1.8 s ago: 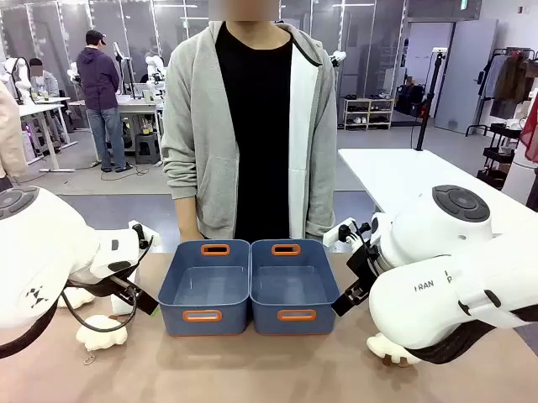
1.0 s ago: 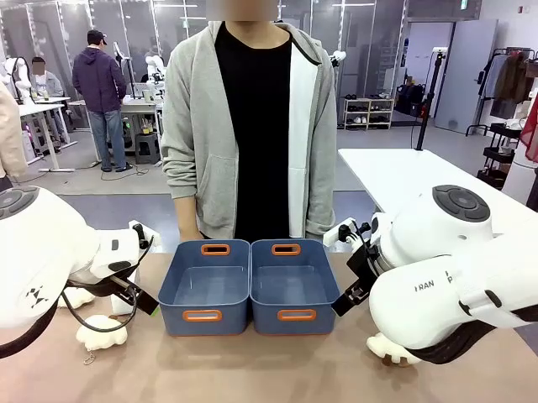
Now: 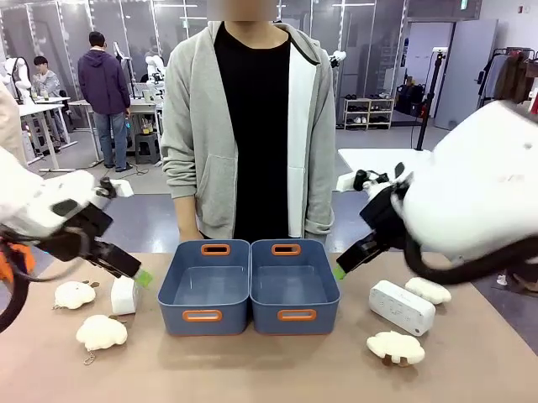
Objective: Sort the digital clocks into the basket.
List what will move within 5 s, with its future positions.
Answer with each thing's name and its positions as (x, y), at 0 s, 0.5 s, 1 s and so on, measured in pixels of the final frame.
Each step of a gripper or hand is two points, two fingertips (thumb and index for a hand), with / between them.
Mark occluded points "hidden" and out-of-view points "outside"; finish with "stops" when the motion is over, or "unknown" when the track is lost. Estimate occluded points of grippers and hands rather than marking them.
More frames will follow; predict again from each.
white plush sheep: (75, 295) (75, 295) (75, 295) (75, 295) (84, 284) (108, 258) (132, 232) (181, 264) (214, 291) stops
hand on the left: (207, 249)/(199, 261) (208, 249)/(199, 261) (198, 245)/(190, 254) (189, 240)/(182, 247) (162, 230)/(160, 238) (158, 227)/(143, 235) (154, 224)/(126, 233) (196, 255)/(178, 273) (237, 253)/(233, 272) (239, 212)/(241, 220) (185, 252)/(179, 263)
hand on the right: outside outside outside outside outside outside (324, 259)/(327, 269) (333, 254)/(336, 264) (334, 248)/(337, 256) (322, 241)/(324, 248) (322, 241)/(325, 249)
robot's left gripper: (148, 280)/(124, 271) (61, 244)/(62, 258) outside outside outside stops
robot's right gripper: (366, 259)/(338, 275) (405, 245)/(403, 233) (515, 246)/(536, 220) outside outside outside outside outside outside (521, 245)/(520, 244) (455, 243)/(449, 273)

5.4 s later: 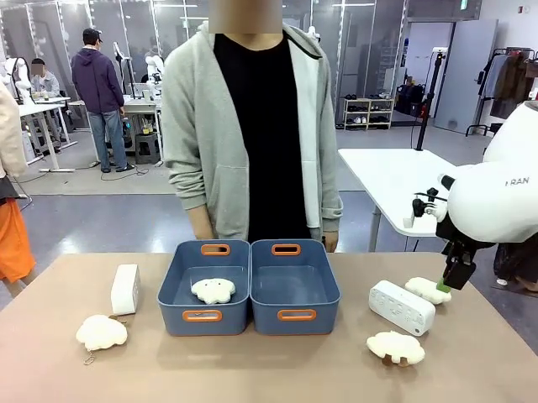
white plush sheep: (428, 290) (408, 272) (389, 254) (363, 243) (309, 263) (256, 283) (214, 299) stops
white digital clock: (402, 308) (402, 308) (402, 308) (402, 308) (402, 308) (402, 308) (402, 308) (402, 308) (401, 308) (397, 295) (364, 265)
hand on the left: (215, 247)/(210, 259) (220, 246)/(215, 257) (225, 244)/(219, 256) (227, 244)/(221, 255) (219, 244)/(213, 256) (211, 245)/(206, 256) (205, 246)/(199, 257) (204, 250)/(199, 261) (202, 254)/(197, 265) (204, 250)/(199, 262) (231, 240)/(225, 251)
hand on the right: (324, 247)/(327, 255) (339, 244)/(344, 255) (353, 240)/(362, 254) (355, 235)/(365, 251) (307, 221)/(311, 238) (259, 208)/(257, 225) (242, 207)/(237, 223) (303, 235)/(308, 246) outside (323, 226)/(324, 232) outside
robot's right gripper: (447, 256)/(443, 288) (440, 263)/(435, 293) (439, 248)/(423, 274) (439, 248)/(423, 274) (456, 235)/(437, 263) (440, 244)/(423, 270) (414, 264)/(396, 281) (409, 288)/(390, 303) (395, 317)/(394, 318) (397, 306)/(392, 309) (372, 254)/(364, 262)

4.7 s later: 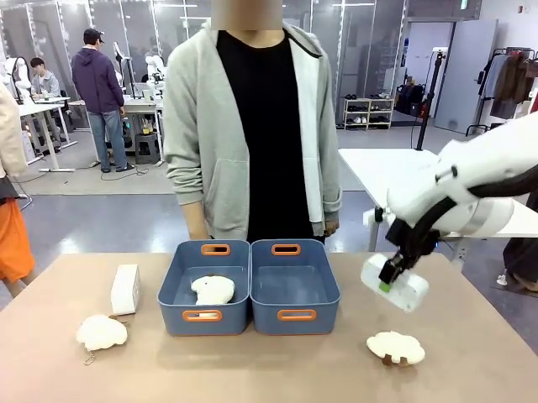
white plush sheep: (102, 332) (102, 332) (102, 332) (102, 332) (102, 332) (102, 332) (97, 332) (124, 272) (183, 270) (209, 274) (210, 270)
white digital clock: (394, 283) (344, 254) (304, 275) (303, 286) (303, 298) stops
hand on the left: (210, 246)/(204, 258) (245, 237)/(239, 247) (227, 232)/(222, 238) (157, 248)/(153, 257) (87, 264)/(85, 276) (115, 309)/(77, 338) (114, 320)/(92, 351) (142, 265)/(123, 287) (198, 258)/(189, 279) (232, 259)/(221, 275) (228, 235)/(216, 254)
hand on the right: (325, 229)/(325, 236) outside (340, 254)/(345, 264) outside outside outside outside outside (310, 250)/(314, 259) (323, 246)/(325, 253) (337, 246)/(336, 253)
robot's right gripper: (394, 285)/(384, 292) (342, 254)/(338, 265) (300, 275)/(301, 289) (298, 298)/(300, 310) (296, 289)/(300, 310) (300, 269)/(302, 289) (299, 273)/(300, 294) (297, 271)/(298, 291) (328, 238)/(331, 243) (427, 253)/(433, 240) (464, 273)/(470, 257)

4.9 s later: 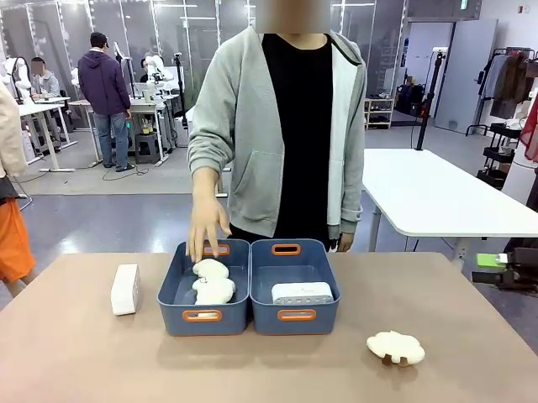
white plush sheep: (396, 348) (396, 348) (396, 348) (396, 348) (396, 348) (396, 348) (387, 339) (332, 279) (200, 271) (189, 290) (189, 290)
white digital clock: (125, 290) (125, 290) (125, 290) (125, 290) (125, 290) (125, 290) (125, 290) (125, 290) (125, 290) (122, 283) (165, 253)
hand on the left: (230, 234)/(216, 255) (221, 238)/(215, 249) (223, 238)/(217, 250) (225, 239)/(219, 251) (228, 238)/(223, 251) (236, 230)/(232, 239) (236, 222)/(234, 230) (229, 227)/(227, 235) (227, 224)/(224, 233) (231, 229)/(229, 238) (238, 235)/(233, 244)
hand on the right: (340, 246)/(339, 253) (327, 245)/(327, 253) (334, 246)/(335, 252) (340, 247)/(343, 252) (349, 246)/(352, 250) (368, 297)/(387, 312) (373, 317)/(386, 342) (324, 263)/(339, 294) (203, 253)/(203, 278) (244, 226)/(237, 247) (305, 225)/(301, 239)
robot's left gripper: outside outside outside (47, 269)/(12, 269) (43, 267)/(4, 270) (100, 264)/(57, 275) (140, 261)/(102, 273) (143, 276)/(106, 285) (133, 298)/(123, 300) (134, 287)/(114, 290) (150, 233)/(130, 239)
robot's right gripper: (471, 277)/(477, 260) (454, 268)/(460, 253) stops

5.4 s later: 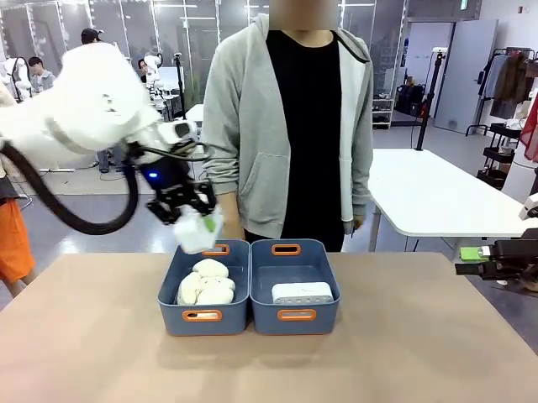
white digital clock: (199, 228) (262, 237) (272, 253) (270, 266) (273, 271) (277, 276) stops
hand on the left: (244, 239)/(237, 249) (226, 241)/(220, 252) (218, 243)/(211, 254) (221, 243)/(215, 254) (229, 240)/(223, 251) (236, 238)/(230, 248) (227, 239)/(222, 250) (219, 241)/(213, 253) stops
hand on the right: (354, 225)/(352, 233) (341, 229)/(339, 236) (338, 234)/(335, 242) (336, 242)/(334, 250) (340, 248)/(341, 257) (345, 254)/(348, 264) (335, 255)/(338, 265) (325, 256)/(328, 266) stops
robot's left gripper: (216, 228)/(197, 234) (281, 231)/(262, 236) (281, 252)/(264, 256) (280, 267)/(257, 270) (285, 265)/(255, 270) (287, 259)/(253, 264) (276, 236)/(241, 248) (219, 196)/(195, 223) (108, 213)/(101, 249) outside outside

